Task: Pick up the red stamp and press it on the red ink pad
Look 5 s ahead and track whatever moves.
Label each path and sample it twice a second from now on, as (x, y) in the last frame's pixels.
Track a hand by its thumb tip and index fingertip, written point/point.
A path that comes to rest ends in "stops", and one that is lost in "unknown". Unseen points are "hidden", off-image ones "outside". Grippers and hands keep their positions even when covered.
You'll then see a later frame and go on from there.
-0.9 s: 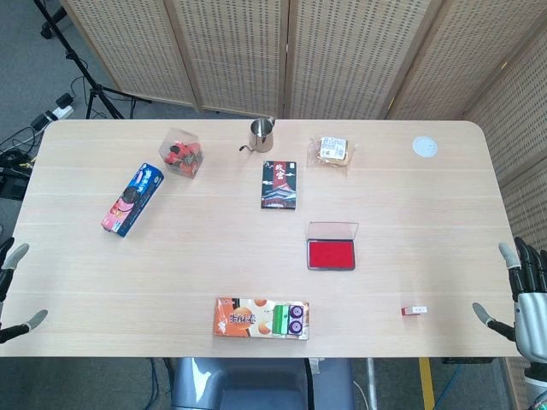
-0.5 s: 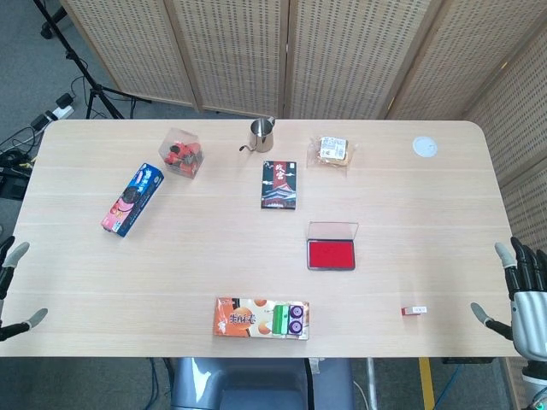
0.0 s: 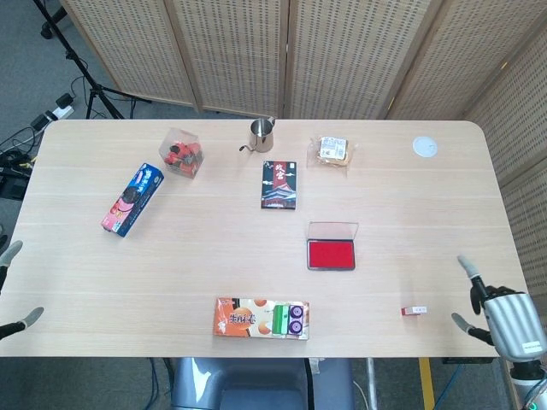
small red and white stamp: (415, 311) (415, 311) (415, 311) (415, 311) (415, 310) (415, 309) (406, 287) (362, 255) (328, 249) stops
left robot hand: (42, 309)/(21, 243) (44, 307)/(25, 242) (46, 302)/(28, 237) (49, 300)/(31, 235) stops
right robot hand: (453, 314)/(460, 257) (424, 329)/(409, 272) (414, 317)/(402, 287) (414, 314)/(405, 295) (415, 313)/(409, 302) (416, 312)/(412, 304) (409, 290)/(405, 283) (361, 260)/(355, 251) (329, 253)/(322, 243) stops

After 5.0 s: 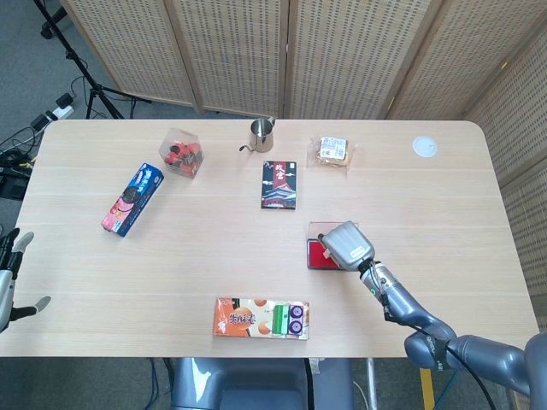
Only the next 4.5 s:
small red and white stamp: (331, 252) (331, 253) (332, 253) (335, 249) (372, 238) (391, 248) (391, 249) (388, 251) stops
right robot hand: (331, 256)/(325, 247) (331, 257)/(325, 247) (333, 257)/(327, 248) (335, 253)/(329, 244) (374, 242)/(368, 233) (391, 250)/(387, 241) (394, 251)/(389, 244) (393, 253)/(388, 244) (393, 255)/(387, 242) (394, 258)/(386, 238)

